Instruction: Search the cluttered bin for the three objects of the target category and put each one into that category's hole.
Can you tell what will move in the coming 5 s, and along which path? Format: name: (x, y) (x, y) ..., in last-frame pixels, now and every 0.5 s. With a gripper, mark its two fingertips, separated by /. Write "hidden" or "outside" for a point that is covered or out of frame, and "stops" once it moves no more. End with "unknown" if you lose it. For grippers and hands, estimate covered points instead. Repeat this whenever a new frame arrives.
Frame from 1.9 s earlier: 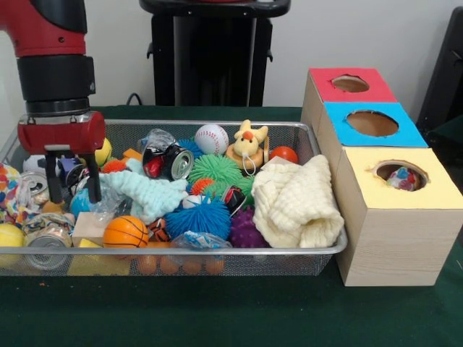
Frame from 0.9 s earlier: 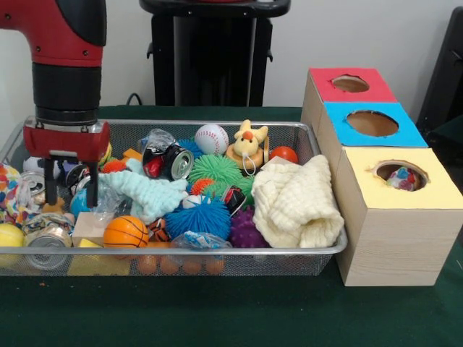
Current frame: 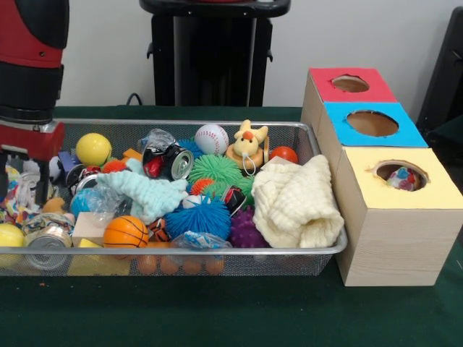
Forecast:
gripper: (32, 204)/(3, 199) (12, 195)/outside (7, 194)/outside (5, 195)/outside (4, 195)/outside (3, 195)/outside (3, 195)/outside (4, 195)/outside (5, 195)/outside outside outside

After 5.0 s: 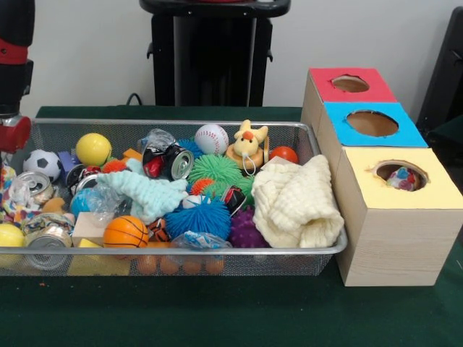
colorful polka-dot cloth: (9, 198) (14, 199) (38, 195) (46, 194) (44, 194) (44, 194) (44, 194) (44, 194) (45, 194) (38, 191) (31, 191)
gripper: outside outside (40, 199)/(40, 199) (73, 186)/(73, 186) (72, 162)/(72, 162) (60, 155)/(60, 155) (72, 156)/(47, 153) (73, 159)/(47, 155) (76, 179)/(50, 176) (79, 182)/(55, 179) (68, 187)/(43, 183)

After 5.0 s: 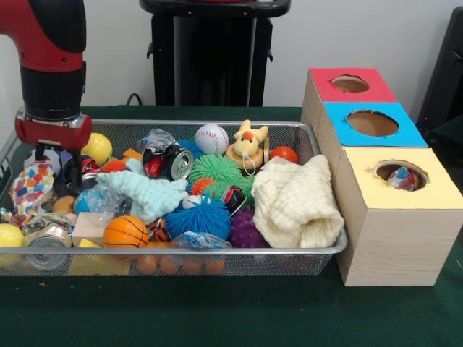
colorful polka-dot cloth: (30, 192) (30, 191) (28, 187) (27, 187) (27, 187) (25, 186) (20, 187) (14, 191) (12, 196) stops
gripper: (68, 187)/(43, 184) (66, 186)/(41, 183) (49, 174)/(23, 169) (44, 169)/(18, 164) (50, 175)/(23, 170) (47, 186)/(21, 182) (36, 190)/(10, 184) (21, 185)/outside (5, 185)/outside outside outside

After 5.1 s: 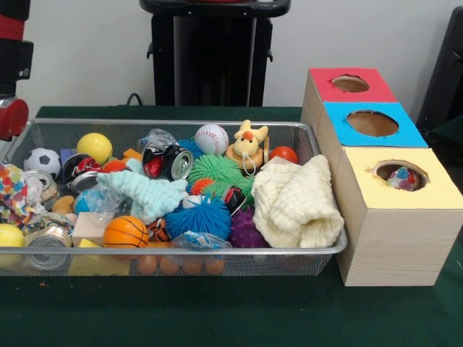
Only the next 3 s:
colorful polka-dot cloth: (12, 195) (17, 189) (31, 186) (48, 178) (70, 153) (102, 121) (132, 98)
gripper: outside outside (18, 153)/(18, 153) (54, 134)/(54, 134) (78, 99)/(78, 99) (101, 59)/(101, 59) (137, 14)/(137, 14)

